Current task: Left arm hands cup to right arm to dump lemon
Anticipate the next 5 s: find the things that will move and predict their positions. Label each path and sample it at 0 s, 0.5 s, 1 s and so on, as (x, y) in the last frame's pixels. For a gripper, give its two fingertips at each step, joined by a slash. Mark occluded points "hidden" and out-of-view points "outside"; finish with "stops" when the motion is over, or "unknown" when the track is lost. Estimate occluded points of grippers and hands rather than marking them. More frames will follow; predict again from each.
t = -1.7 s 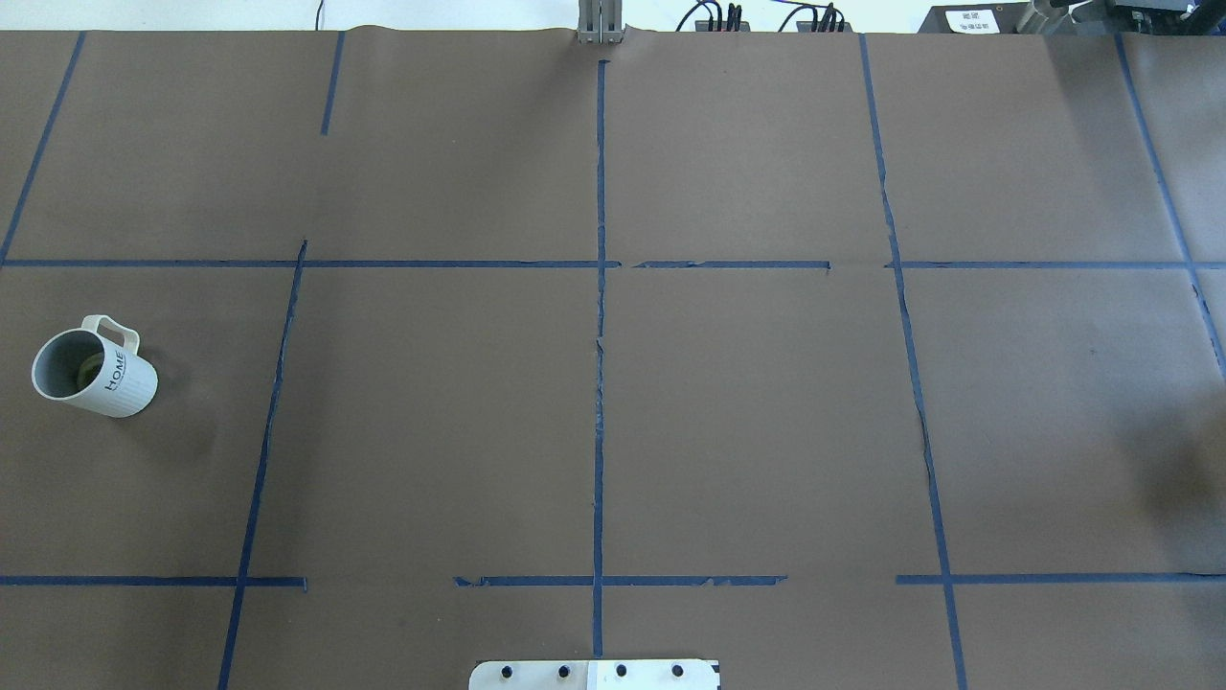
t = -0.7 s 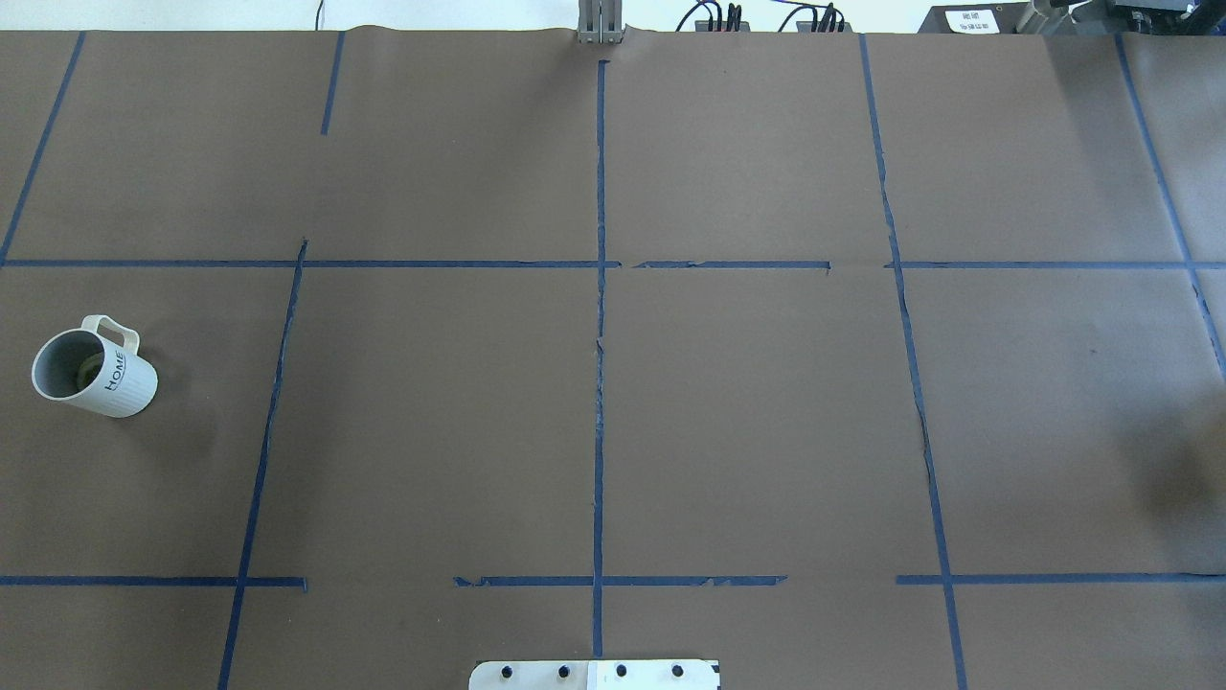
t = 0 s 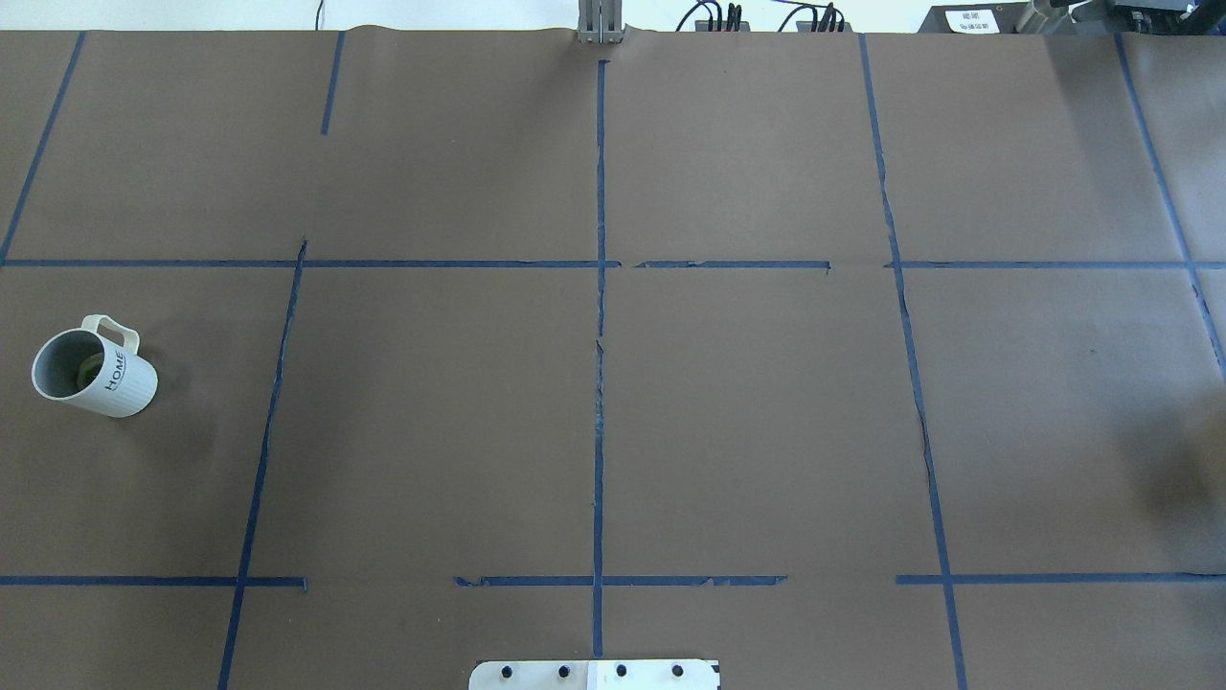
white mug: (96, 370) (96, 370) (96, 370) (96, 370) (96, 370) (96, 369) (96, 365) (126, 329) (186, 276) (268, 258) (330, 268)
robot's left gripper: outside outside outside/(45, 366) outside/(65, 365) (10, 361)/(70, 360) (31, 363)/(60, 362) (42, 360)/(44, 360) (53, 337)/(55, 337) (125, 280)/(128, 279) (212, 257)/(215, 256) (296, 269)/(298, 267)
robot's right gripper: outside outside outside outside outside outside outside outside (1223, 235)/outside (1042, 221)/(1080, 168) (835, 255)/(874, 194)

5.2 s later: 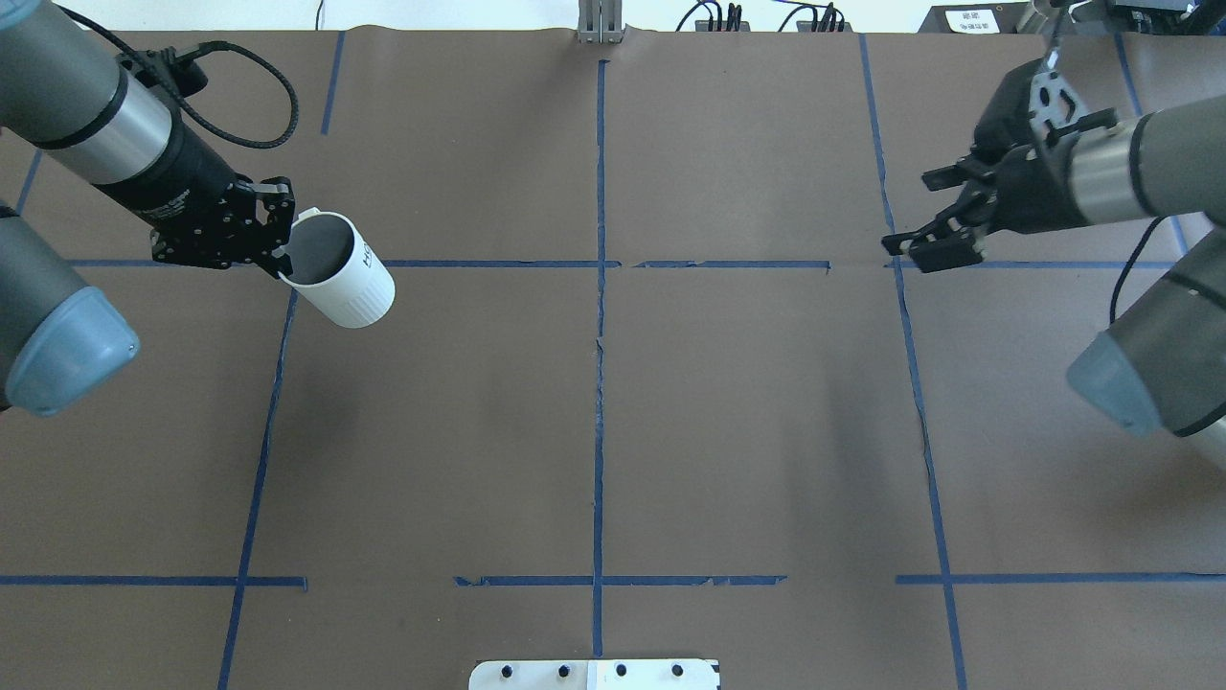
white mug: (337, 268) (436, 267) (495, 278) (549, 291) (590, 300) (602, 303) (604, 303) (607, 303) (604, 306) (590, 314) (586, 320)
lemon: hidden hidden hidden hidden (592, 304) (606, 307) (608, 307) (609, 308) (608, 312) (596, 326) (593, 337)
robot's left gripper: (320, 267)/(322, 266) (392, 270)/(394, 269) (464, 288)/(466, 287) (522, 312)/(524, 310) (550, 330)/(552, 328) (564, 326)/(567, 324) (568, 324)/(571, 322) (570, 325)/(573, 323) (569, 328)/(572, 327) (565, 331)/(576, 323) (493, 304)/(568, 243)
robot's right gripper: (732, 282)/(777, 221) (581, 335)/(643, 275) (573, 345)/(635, 288) (573, 346)/(635, 289) (572, 346)/(634, 289) (573, 346)/(635, 289) (573, 346)/(635, 289) (573, 346)/(635, 289) (573, 346)/(635, 289) (556, 348)/(612, 296) (555, 363)/(610, 312)

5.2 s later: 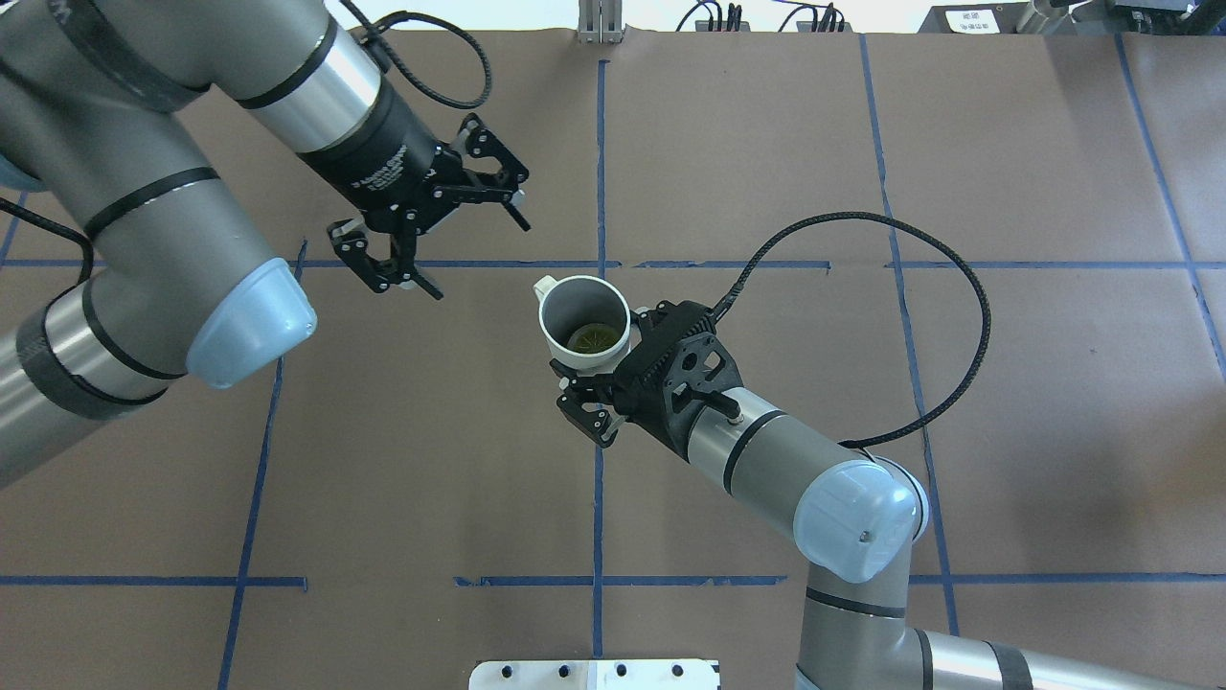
white mug: (584, 322) (606, 290) (700, 224) (860, 215) (1057, 263) (1179, 331) hidden hidden hidden hidden hidden
lemon: (592, 341) (612, 309) hidden hidden hidden hidden hidden hidden hidden hidden hidden
robot's left gripper: (447, 290)/(525, 229) (312, 271)/(390, 230) (153, 267)/(232, 266) (2, 258)/(77, 278) outside/(63, 279) outside/(67, 280) stops
robot's right gripper: (556, 361)/(611, 310) (576, 328)/(631, 280) (658, 259)/(718, 228) (815, 220)/(876, 195) (1026, 281)/(1087, 255) (1191, 352)/outside outside outside outside outside outside

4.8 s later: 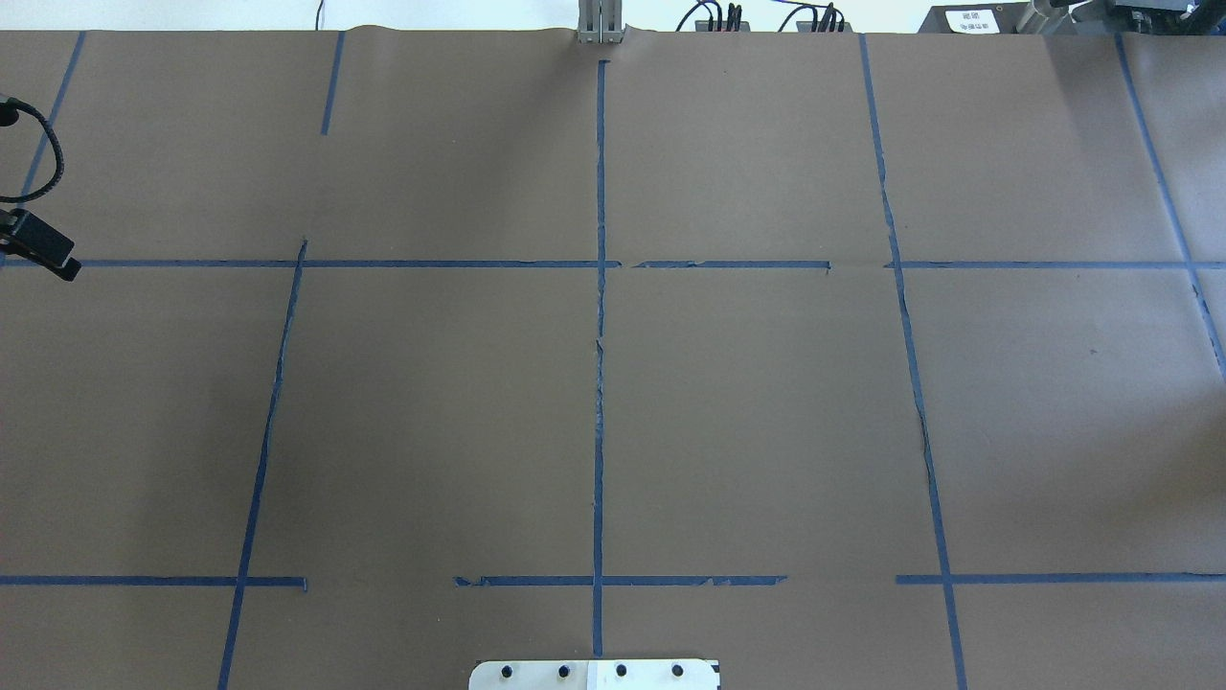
white mug: hidden hidden hidden hidden hidden hidden hidden hidden (1192, 174) (1088, 146) (886, 156)
robot's left gripper: outside/(71, 272) outside/(72, 273) outside/(73, 273) outside/(74, 273) (2, 253)/(77, 271) (4, 252)/(79, 269) (5, 251)/(80, 267) (7, 249)/(82, 266) (34, 253)/(106, 272) (96, 249)/(171, 262) (168, 253)/(246, 249)
robot's right gripper: outside outside outside outside outside outside outside outside (1204, 186)/outside (1055, 166)/(1103, 137) (850, 188)/(903, 160)

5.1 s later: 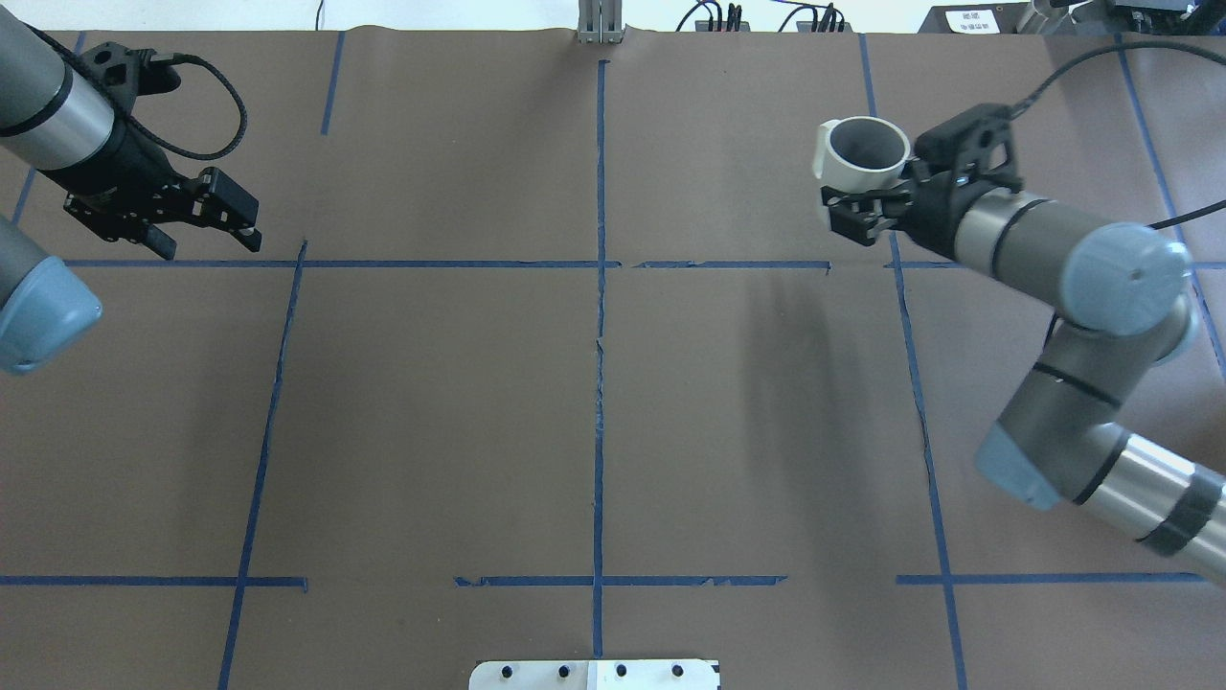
white mug: (860, 157) (714, 191) (609, 216) (598, 222) (587, 227) stops
robot's left gripper: (176, 251)/(254, 245) (253, 227)/(333, 204) (362, 223)/(442, 192) (444, 232)/(525, 203) (498, 229)/(569, 202) (516, 254)/(579, 232) (528, 257)/(578, 240) (538, 257)/(572, 245) (547, 256)/(568, 248) (552, 259)/(567, 253) (559, 257)/(562, 256)
robot's right gripper: (826, 194)/(880, 165) (652, 243)/(711, 213) (581, 253)/(642, 225) (568, 261)/(629, 232) (566, 262)/(626, 233) stops

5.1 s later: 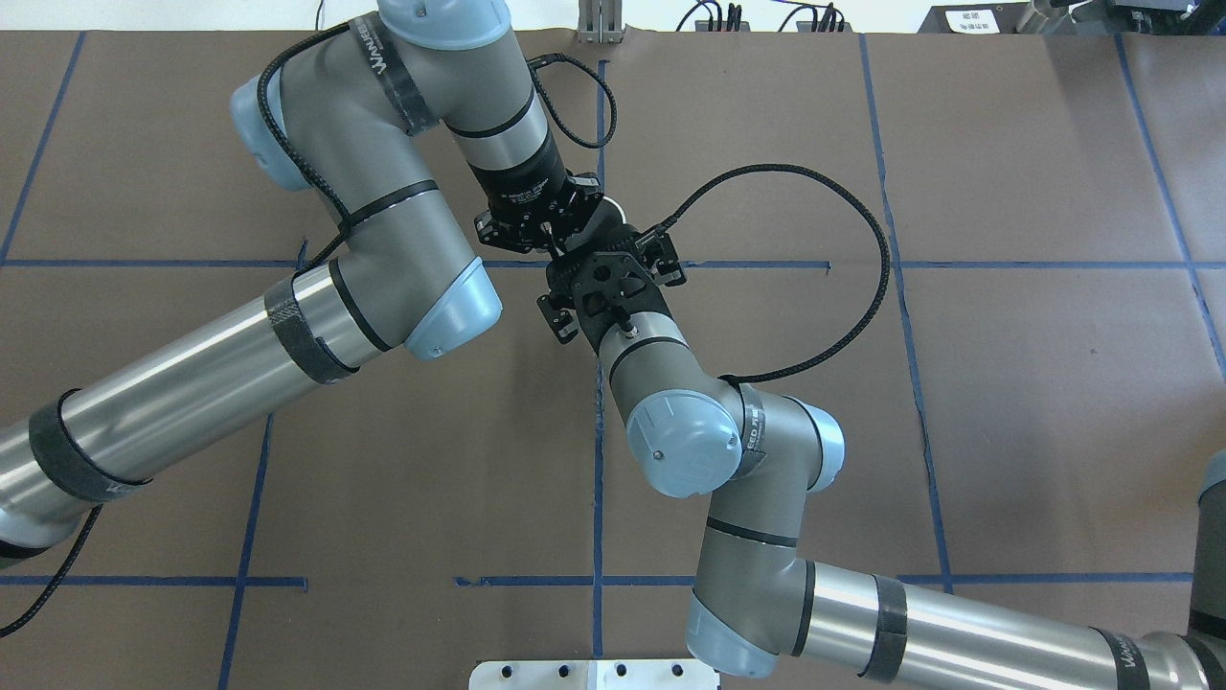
white mug: (586, 230) (586, 230) (568, 205) (497, 176) (374, 192) (226, 233) (87, 280) (41, 312) (62, 322) (76, 337) (89, 353)
robot's left gripper: (559, 257)/(562, 256) (557, 257)/(560, 256) (535, 221)/(538, 220) (480, 166)/(483, 165) (337, 195)/(340, 194) (184, 229)/(187, 229) (27, 268)/(31, 268) outside (11, 318)/(14, 319) (41, 341)/(44, 341) (56, 353)/(59, 353)
robot's right gripper: (562, 270)/(631, 235) (565, 271)/(633, 235) (567, 278)/(635, 242) (559, 277)/(628, 241) (569, 250)/(637, 214) (647, 204)/(712, 170) (808, 163)/(873, 137) (963, 152)/(1027, 130) (1096, 132)/(1158, 103) (1187, 181)/outside (1206, 190)/outside

